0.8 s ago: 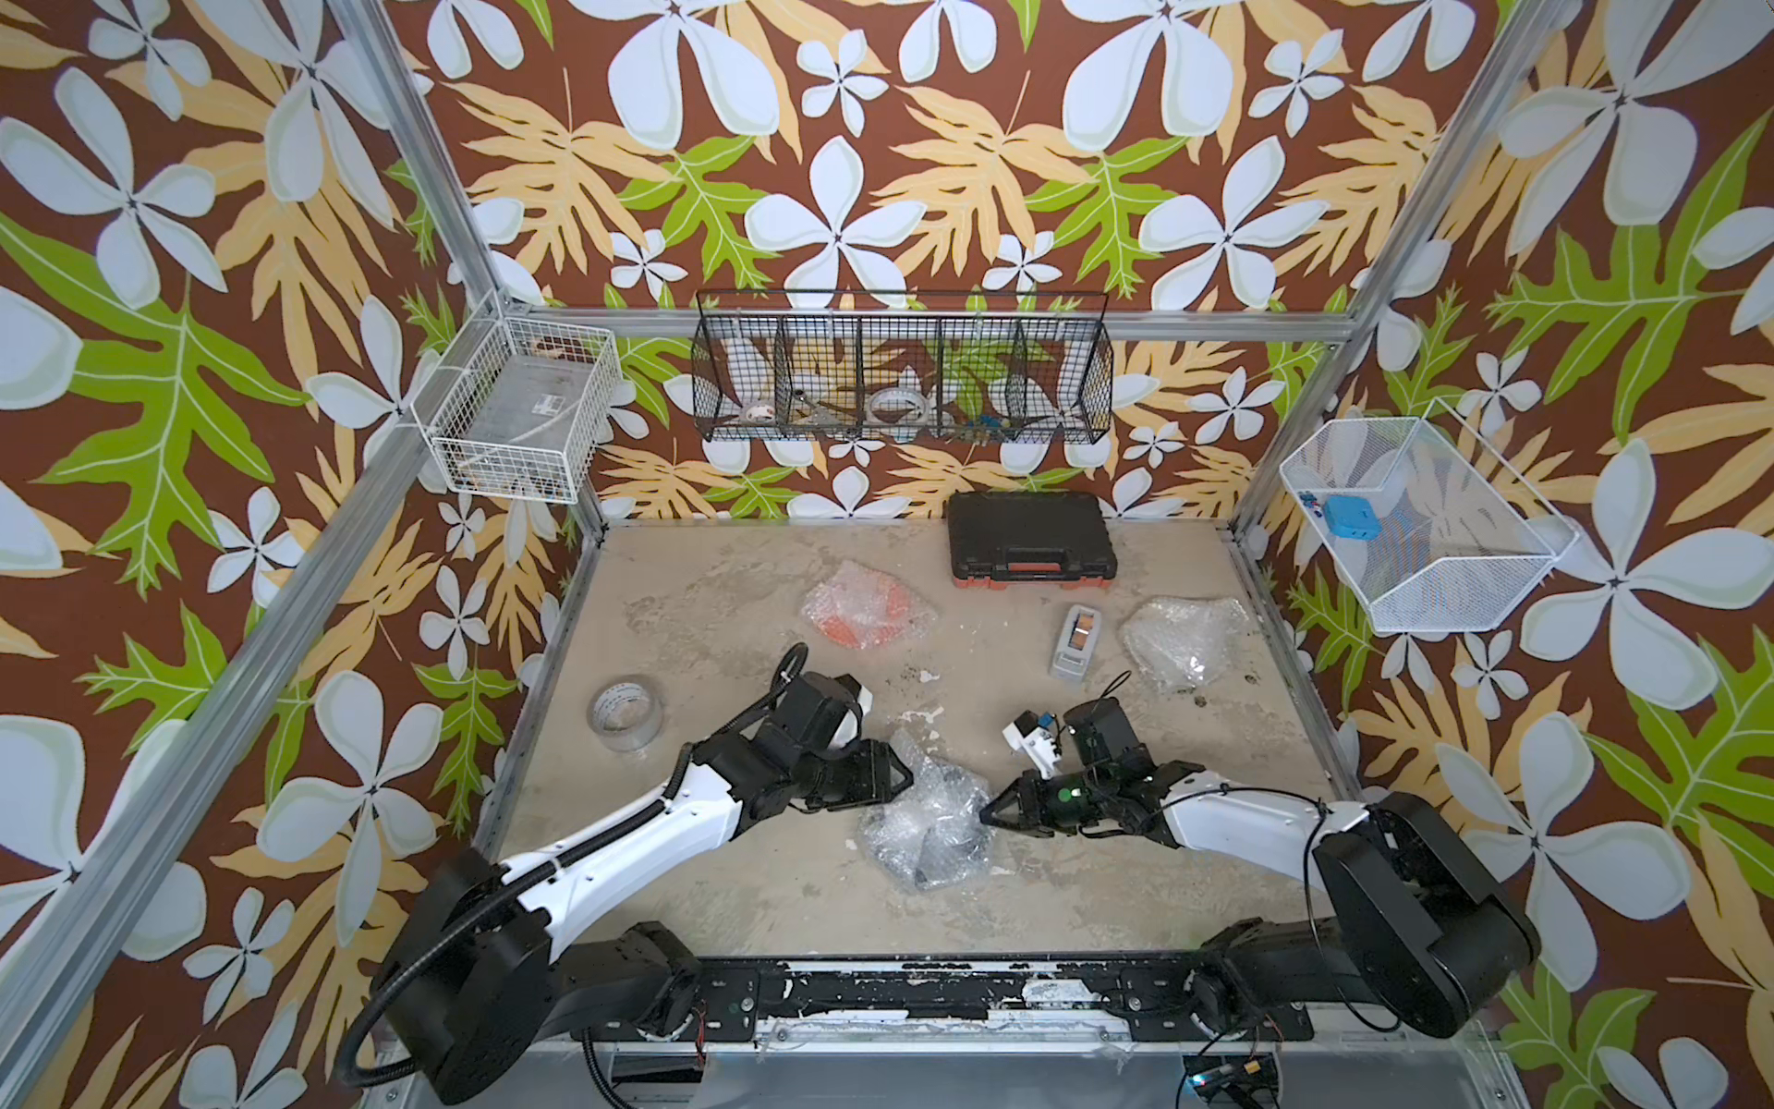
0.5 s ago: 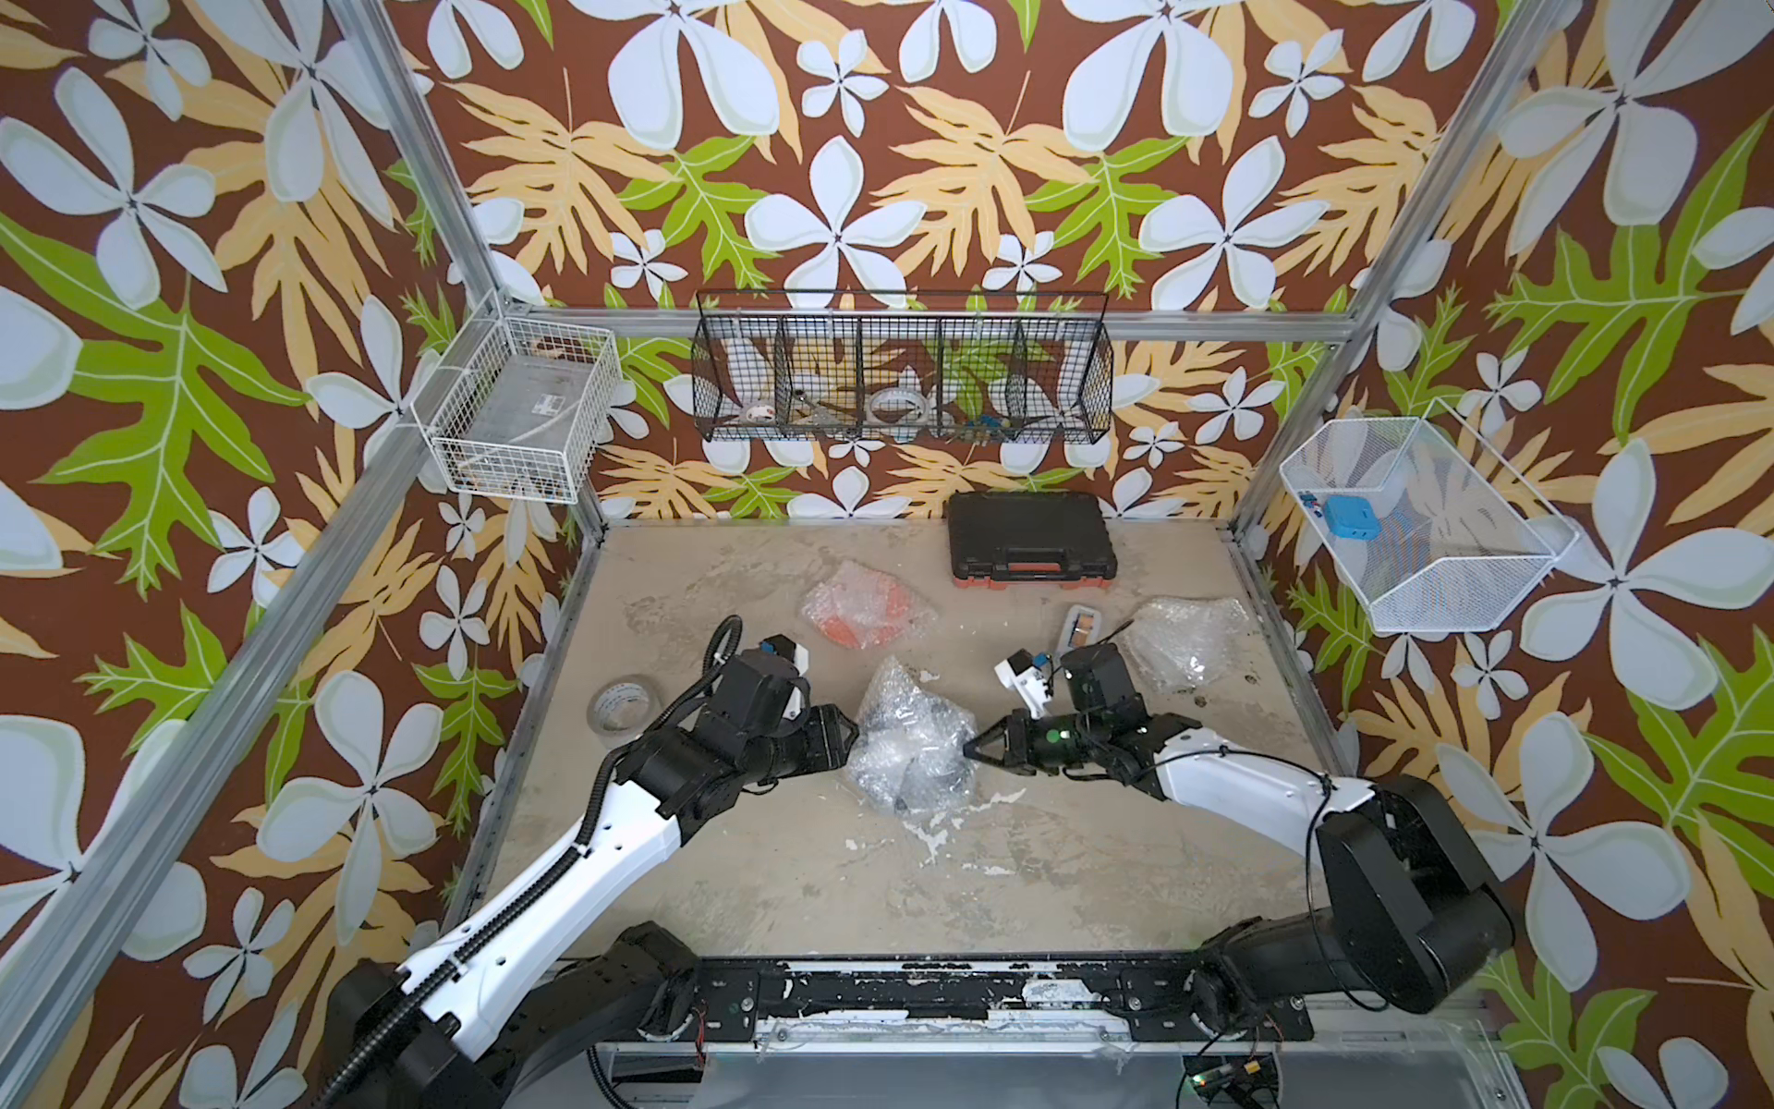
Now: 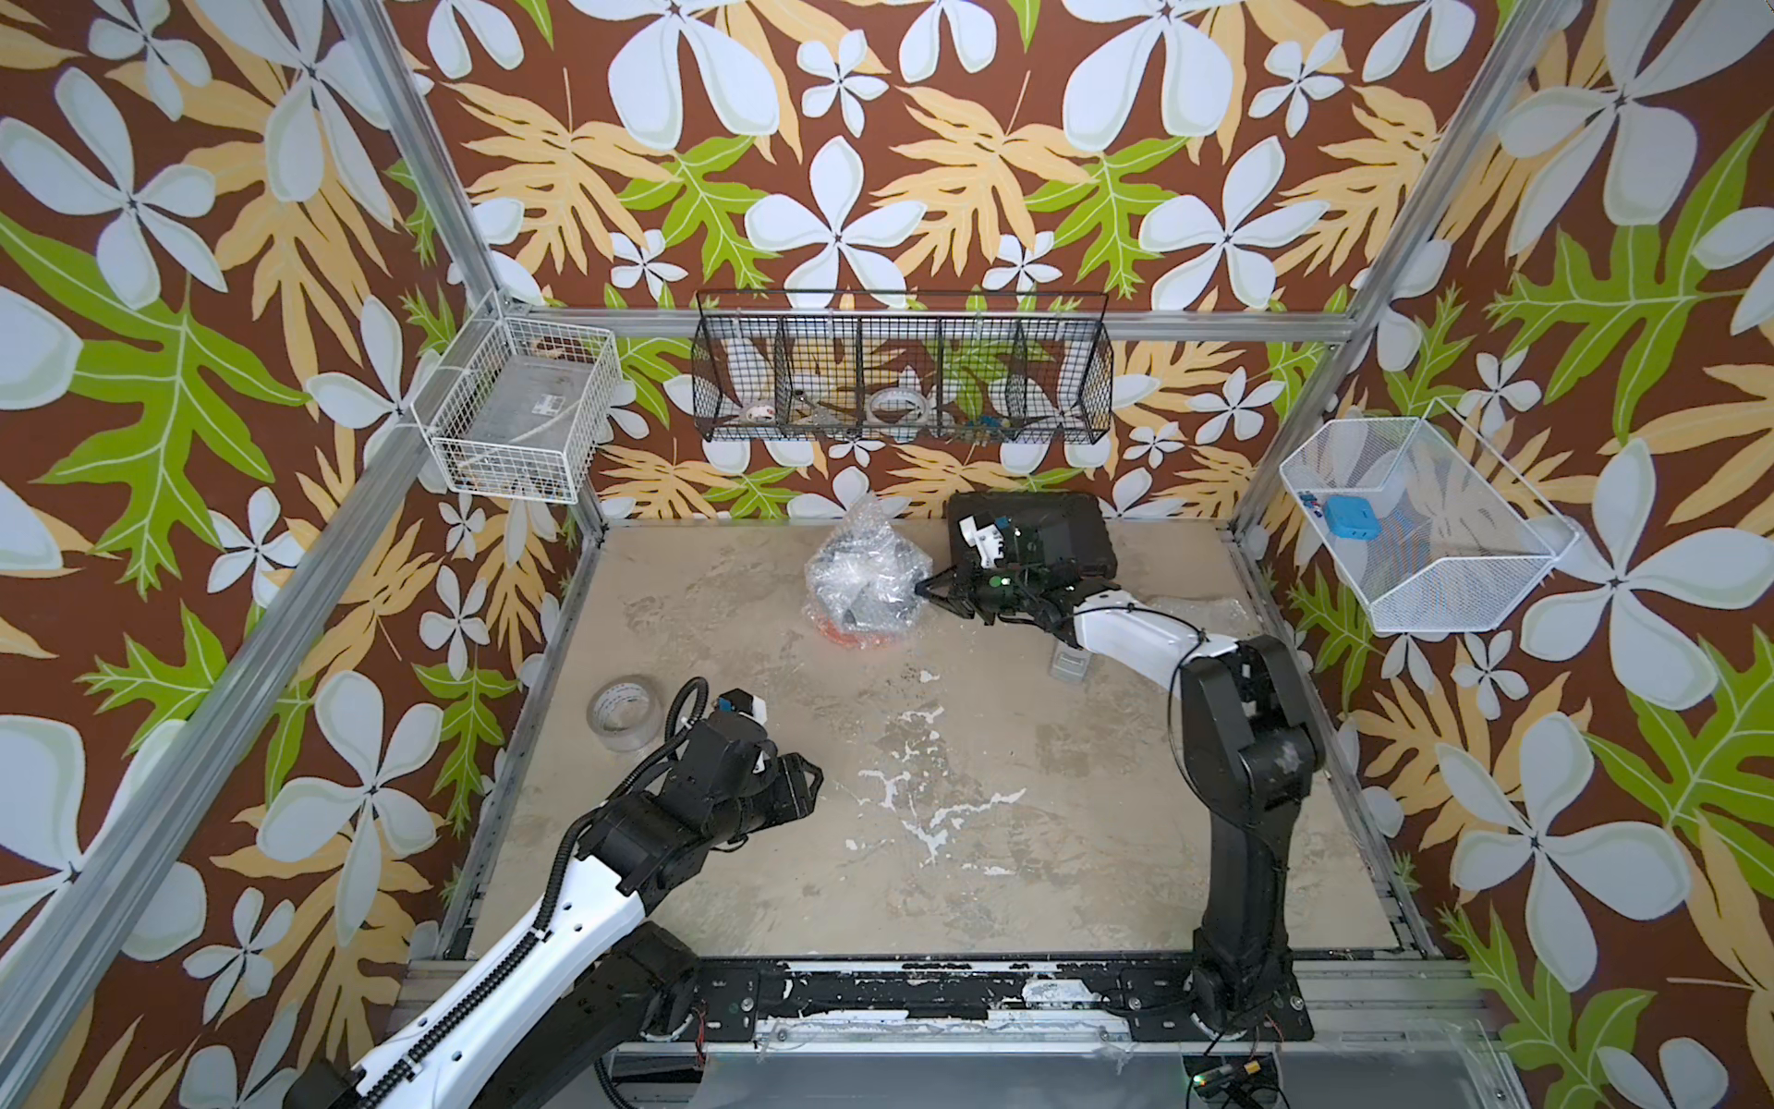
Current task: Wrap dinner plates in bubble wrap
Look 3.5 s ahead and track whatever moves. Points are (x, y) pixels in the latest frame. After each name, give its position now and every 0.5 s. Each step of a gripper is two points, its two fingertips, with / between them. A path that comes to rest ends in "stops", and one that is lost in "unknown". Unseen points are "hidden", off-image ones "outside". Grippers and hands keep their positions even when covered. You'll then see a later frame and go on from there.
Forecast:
robot's left gripper: (789, 783)/(821, 772) (792, 791)/(824, 779) (779, 767)/(842, 746) (728, 688)/(799, 675) (656, 700)/(726, 688) (650, 692)/(719, 677) stops
robot's right gripper: (916, 589)/(916, 589) (897, 589)/(902, 596) (936, 584)/(974, 603) (1111, 655)/(1173, 672) (1162, 694)/(1231, 713) (1163, 674)/(1233, 690) (1139, 673)/(1209, 681) (1140, 673)/(1211, 681)

